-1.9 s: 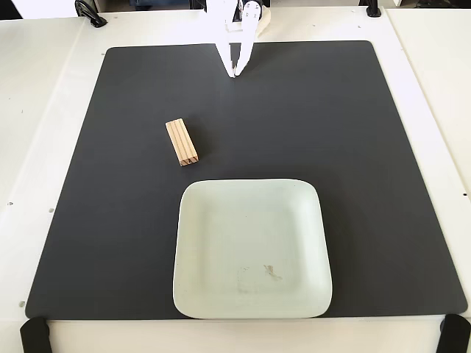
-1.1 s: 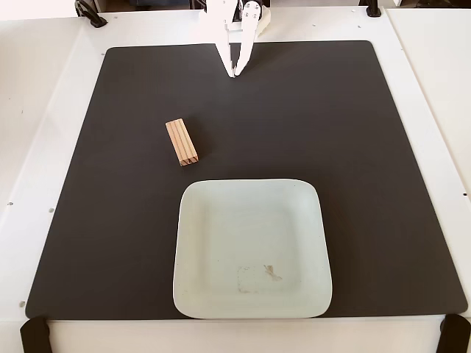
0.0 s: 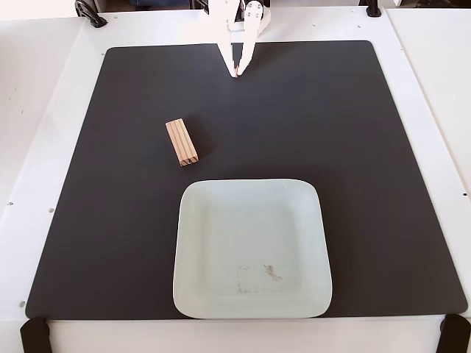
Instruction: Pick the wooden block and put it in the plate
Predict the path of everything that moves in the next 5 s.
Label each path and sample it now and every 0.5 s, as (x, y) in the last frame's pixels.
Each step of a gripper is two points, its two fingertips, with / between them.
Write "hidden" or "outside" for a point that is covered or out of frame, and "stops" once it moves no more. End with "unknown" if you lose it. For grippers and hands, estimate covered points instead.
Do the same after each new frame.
wooden block: (182, 142) (182, 142) (182, 142) (182, 142) (182, 142) (182, 142) (182, 142) (191, 142) (205, 141) (220, 140) (199, 219)
pale green square plate: (252, 249) (252, 249) (252, 249) (252, 249) (252, 249) (252, 249) (252, 249) (252, 249) (252, 249) (252, 249) (272, 274)
white robot gripper: (235, 76)/(239, 75) (227, 62)/(231, 60) (202, 57)/(206, 55) (172, 78)/(184, 75) (159, 120)/(184, 115) (160, 134)/(195, 124) (161, 144)/(200, 133) (171, 148)/(207, 140) (189, 147)/(221, 143) (206, 146)/(235, 145) (185, 224)/(216, 227)

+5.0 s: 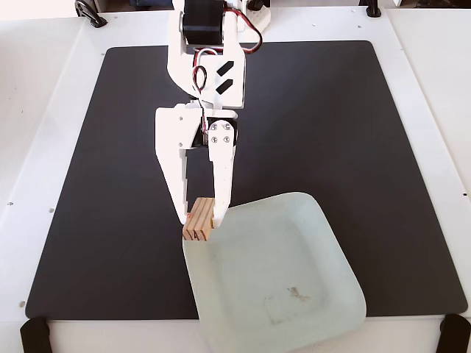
wooden block: (199, 219) (204, 211) (238, 175) (247, 204) (253, 230) (244, 251) (242, 274) stops
white robot gripper: (185, 224)/(216, 227) (189, 214)/(220, 217) (222, 179)/(256, 179) (230, 209)/(264, 209) (237, 235)/(269, 235) (224, 241)/(273, 242) (226, 228)/(289, 224) (227, 150)/(233, 148) (225, 105)/(230, 103) (223, 79)/(228, 77) (226, 75)/(230, 74)

